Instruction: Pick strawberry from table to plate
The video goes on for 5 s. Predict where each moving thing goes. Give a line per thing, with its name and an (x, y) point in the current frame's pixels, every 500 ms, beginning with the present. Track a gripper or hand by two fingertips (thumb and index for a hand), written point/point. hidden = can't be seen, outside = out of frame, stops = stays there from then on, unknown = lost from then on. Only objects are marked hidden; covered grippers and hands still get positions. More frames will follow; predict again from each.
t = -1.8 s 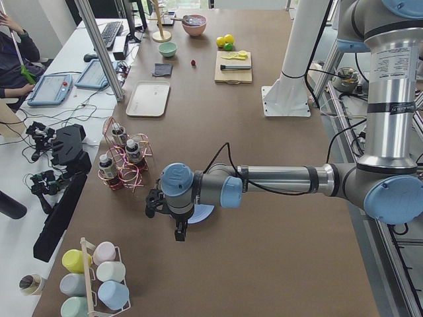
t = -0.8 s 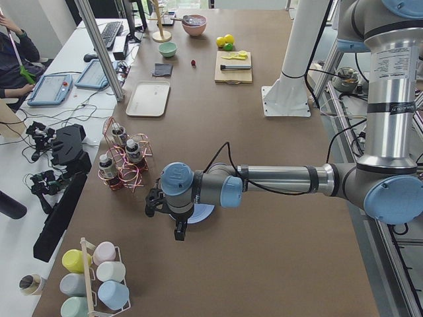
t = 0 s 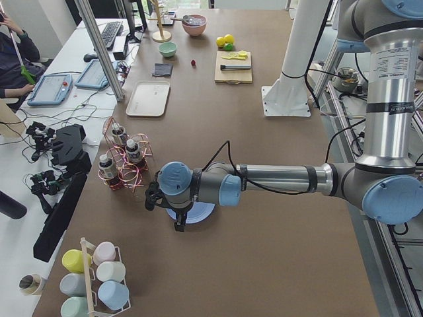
blue plate: (190, 201) (190, 201) (190, 201) (190, 201) (190, 201) (190, 201) (190, 201) (190, 201) (191, 198) (192, 195) (189, 165)
left gripper: (179, 231)/(180, 227) (170, 225)/(171, 221) (161, 219)/(162, 215) (152, 208)/(154, 204) (155, 215)/(158, 210) (164, 229)/(166, 223) (171, 234)/(174, 226) (177, 232)/(180, 223) (177, 230)/(180, 223) (178, 228)/(180, 222) (175, 191)/(178, 186)

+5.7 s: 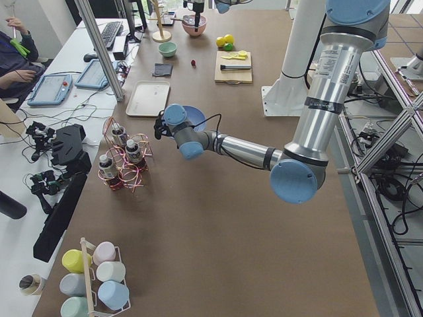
blue plate: (185, 122) (193, 105) (198, 100) (201, 99) stops
reacher stick with green handle: (16, 30) (15, 26) (15, 29) (15, 35) (17, 41) (25, 49) (33, 57) (30, 56) (27, 55) stops
left gripper: (172, 140)/(174, 136) (184, 120)/(185, 117) (191, 113)/(192, 109) (195, 113)/(196, 109) (196, 118)/(197, 113) (183, 142)/(184, 137) (170, 166)/(171, 162) (163, 196)/(165, 191) (158, 214)/(160, 209) stops
right gripper: (196, 32)/(196, 30) (194, 36)/(194, 34) (194, 39)/(194, 37) (195, 42)/(195, 40) (196, 45)/(196, 43) (195, 55)/(195, 53) (195, 64)/(195, 61) stops
hand on the left: (30, 71)/(36, 73) (29, 58)/(35, 60) (29, 62)/(34, 63) (29, 73)/(34, 75) (29, 83)/(33, 85) (27, 87)/(32, 89) (26, 90)/(30, 93) (26, 90)/(30, 93) (26, 90)/(30, 93) (26, 90)/(30, 93) (24, 84)/(28, 88)
hand on the right: (11, 22)/(6, 20) (13, 23)/(8, 20) (13, 27)/(9, 23) (13, 32)/(9, 29) (14, 38)/(10, 35) (23, 49)/(19, 48) (32, 59)/(28, 60) (29, 59)/(25, 60) (27, 59)/(23, 60) stops

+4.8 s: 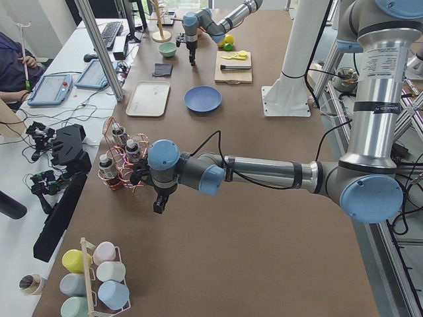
left gripper: (157, 213)/(159, 209) (158, 213)/(160, 209) (158, 214)/(160, 209) (161, 218)/(162, 213) (163, 222)/(165, 217) (165, 225)/(166, 220) (165, 225)/(166, 220) (165, 225)/(166, 220) (165, 225)/(166, 220) (166, 227)/(167, 223) (169, 232)/(170, 227)
right gripper: (192, 65)/(192, 63) (192, 64)/(192, 62) (191, 65)/(191, 63) (196, 77)/(196, 75) (201, 90)/(201, 88) (203, 98)/(203, 96) (202, 99)/(202, 96) (201, 100)/(201, 97) (199, 98)/(199, 95) (193, 83)/(193, 80) (187, 48)/(187, 46)
hand on the left: (26, 90)/(30, 93) (22, 78)/(26, 82) (18, 67)/(22, 73) outside outside outside outside outside outside outside outside

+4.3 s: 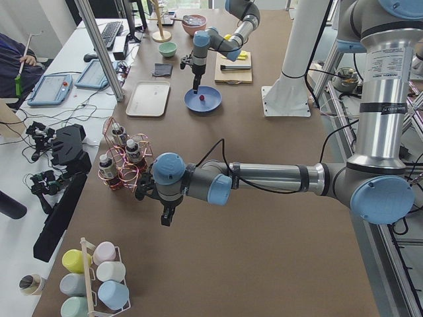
left gripper: (165, 226)/(167, 221) (168, 230)/(169, 226) (171, 235)/(172, 230) (172, 235)/(173, 231) (175, 239)/(176, 234) (179, 242)/(179, 237) (181, 245)/(182, 240) (183, 247)/(183, 242) (184, 249)/(184, 244) stops
right gripper: (195, 94)/(195, 90) (189, 59)/(189, 56) (184, 27)/(184, 25) outside outside outside outside outside outside outside outside
hand on the right: (24, 57)/(19, 59) (24, 57)/(19, 59) (24, 57)/(19, 59) (24, 57)/(19, 59) (24, 57)/(19, 59) (24, 57)/(19, 59) (24, 58)/(20, 60) (26, 59)/(23, 62) (27, 59)/(25, 64) (28, 60)/(27, 66) (25, 57)/(25, 63)

